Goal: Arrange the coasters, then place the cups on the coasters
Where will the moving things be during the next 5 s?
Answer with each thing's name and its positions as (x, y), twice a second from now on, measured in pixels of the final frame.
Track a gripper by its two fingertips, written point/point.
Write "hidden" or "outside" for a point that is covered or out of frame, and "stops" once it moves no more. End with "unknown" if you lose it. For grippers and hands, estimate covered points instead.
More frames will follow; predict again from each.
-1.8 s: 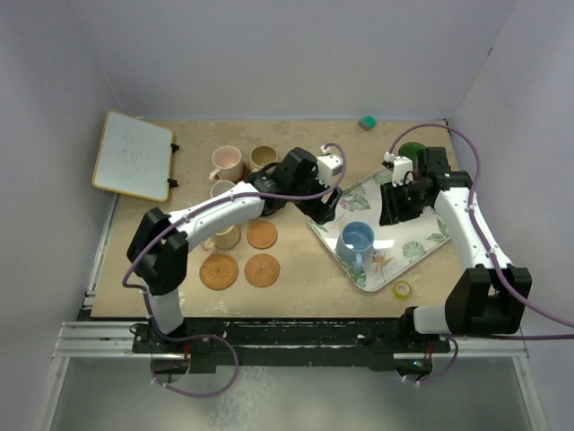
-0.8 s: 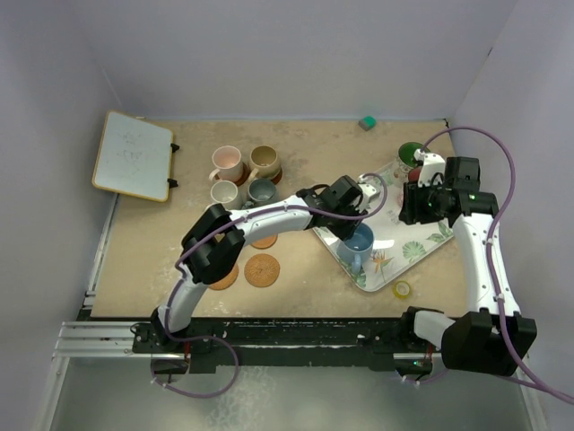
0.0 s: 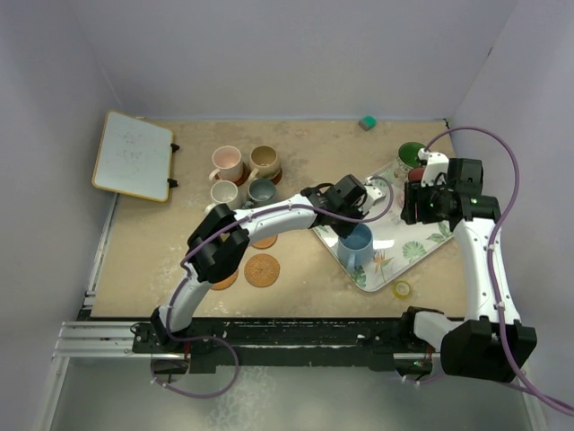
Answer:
blue mug: (355, 245) (352, 246) (320, 234) (288, 226) (264, 227) (261, 229) stops
robot's left gripper: (349, 231)/(351, 234) (347, 229)/(349, 231) (328, 209)/(329, 212) (288, 212)/(288, 215) (266, 206)/(266, 209) (264, 212)/(264, 215) (263, 213)/(264, 215) (263, 213)/(264, 216) (263, 212)/(263, 219) (263, 197)/(264, 210) (252, 179)/(260, 200)
robot's right gripper: (402, 215)/(421, 212) (401, 215)/(428, 211) (401, 215)/(430, 211) (401, 215)/(430, 211) (399, 216)/(428, 211) (399, 216)/(428, 212) (399, 217)/(428, 212) (399, 217)/(427, 212) (398, 217)/(427, 212) (399, 214)/(428, 208) (406, 196)/(433, 186)

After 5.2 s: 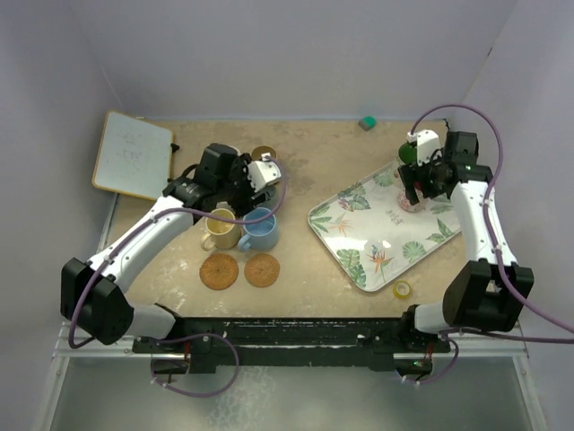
pink mug with red interior: (414, 189) (414, 189) (414, 189) (398, 200) (382, 210) (365, 220) (364, 221) stops
robot's left gripper: (246, 179)/(257, 203) (230, 175)/(247, 199) (227, 173)/(245, 197) (226, 171)/(244, 196) (224, 170)/(242, 195) (225, 170)/(243, 195) (226, 169)/(244, 193) (226, 170)/(245, 195) (227, 169)/(246, 194) (227, 169)/(246, 195) (238, 165)/(258, 188)
robot's right gripper: (408, 195)/(434, 183) (410, 191)/(432, 177) (410, 199)/(421, 191) (403, 202)/(404, 200) (370, 218)/(372, 218) (348, 220)/(353, 217) (342, 220)/(361, 206) (369, 215)/(390, 195) (375, 224)/(387, 202) (376, 225)/(385, 203) (377, 241)/(386, 220)

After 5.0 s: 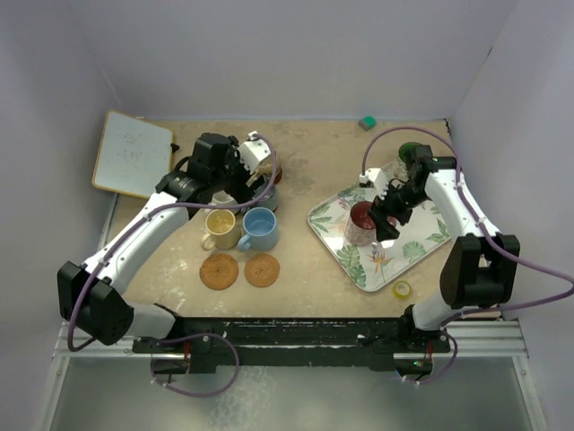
pink mug with red interior: (363, 224) (360, 232) (360, 234) (360, 235) (360, 235) (359, 237) (351, 240) (340, 232) (307, 236) (260, 252) (222, 263)
robot's left gripper: (236, 164)/(256, 188) (279, 176)/(299, 193) (321, 197)/(340, 211) (346, 210)/(361, 221) (352, 221)/(360, 227) (353, 223)/(356, 226) (351, 223)/(353, 226) (339, 217)/(341, 219) (312, 212)/(313, 215) (264, 226)/(264, 230) (230, 241)/(230, 244)
robot's right gripper: (377, 239)/(386, 218) (368, 260)/(377, 238) (364, 253)/(377, 231) (381, 219)/(407, 205) (390, 211)/(419, 201) (390, 213)/(420, 203) (393, 212)/(423, 203) (396, 202)/(427, 193) (395, 196)/(426, 188) (392, 194)/(424, 183) (388, 195)/(419, 184)

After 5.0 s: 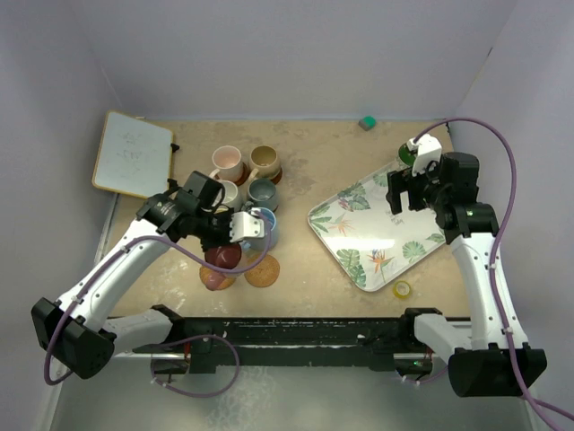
robot's left gripper: (232, 241)/(232, 244) (219, 243)/(219, 246) (220, 245)/(220, 248) (222, 246)/(221, 249) (222, 248)/(221, 251) (222, 248)/(221, 251) (222, 237)/(221, 249) (221, 209)/(225, 231) (220, 188)/(233, 213) (215, 182)/(230, 208) (213, 182)/(229, 208)
robot's right gripper: (388, 195)/(419, 184) (386, 196)/(417, 184) (386, 197)/(416, 185) (386, 197)/(416, 185) (386, 197)/(416, 185) (386, 197)/(416, 185) (386, 197)/(416, 185) (390, 189)/(420, 178) (389, 181)/(415, 165) (392, 175)/(412, 158) (400, 179)/(408, 172)

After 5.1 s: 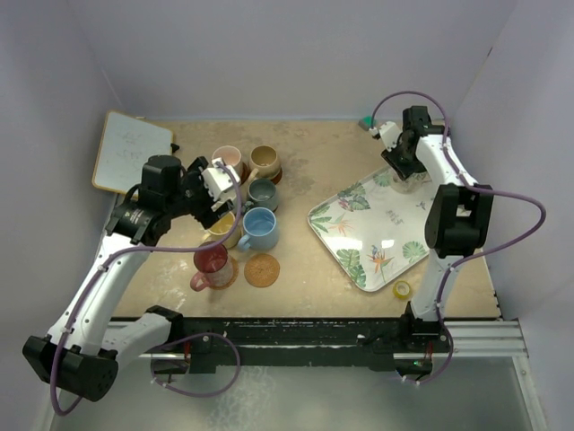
floral mug with green interior: (412, 171) (414, 192) (403, 203) (391, 214) (381, 224) (381, 223) (381, 223) (371, 236) (360, 247) stops
robot's left gripper: (212, 182)/(228, 208) (211, 183)/(227, 210) (210, 183)/(227, 210) (207, 181)/(225, 207) (205, 180)/(225, 206) (205, 180)/(226, 205) (207, 180)/(227, 206) (215, 181)/(235, 205) (237, 177)/(257, 196) (293, 192)/(313, 208) (331, 219)/(352, 231)
robot's right gripper: (401, 179)/(408, 173) (401, 195)/(403, 194) (369, 224)/(370, 223) (356, 225)/(366, 218) (373, 212)/(386, 196) (378, 204)/(387, 188) (384, 204)/(385, 201) (381, 223)/(386, 220) (366, 241)/(376, 236) (383, 221)/(399, 217) (395, 220)/(412, 217)

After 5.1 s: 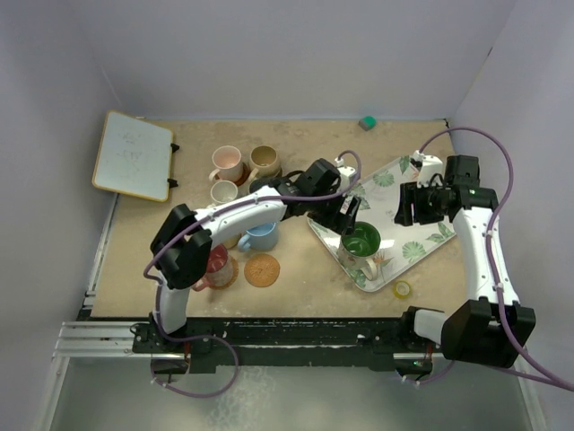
floral mug with green interior: (359, 248) (364, 251) (365, 249) (366, 248) (365, 248) (361, 249) (357, 245) (352, 238) (329, 239) (285, 255) (259, 267)
robot's left gripper: (334, 223)/(354, 234) (348, 237)/(360, 245) (358, 229)/(362, 233) (363, 223)/(364, 226) (351, 224)/(359, 236) (352, 232)/(356, 236) (355, 231)/(356, 233) (357, 225)/(358, 227) (336, 217)/(336, 220) (294, 231)/(294, 234) (270, 245)/(270, 247)
robot's right gripper: (395, 219)/(413, 217) (396, 221)/(413, 218) (409, 217)/(428, 216) (413, 216)/(432, 215) (414, 216)/(433, 215) (414, 216)/(433, 215) (414, 216)/(433, 215) (415, 215)/(434, 215) (414, 215)/(434, 214) (406, 216)/(433, 212) (401, 215)/(430, 210)

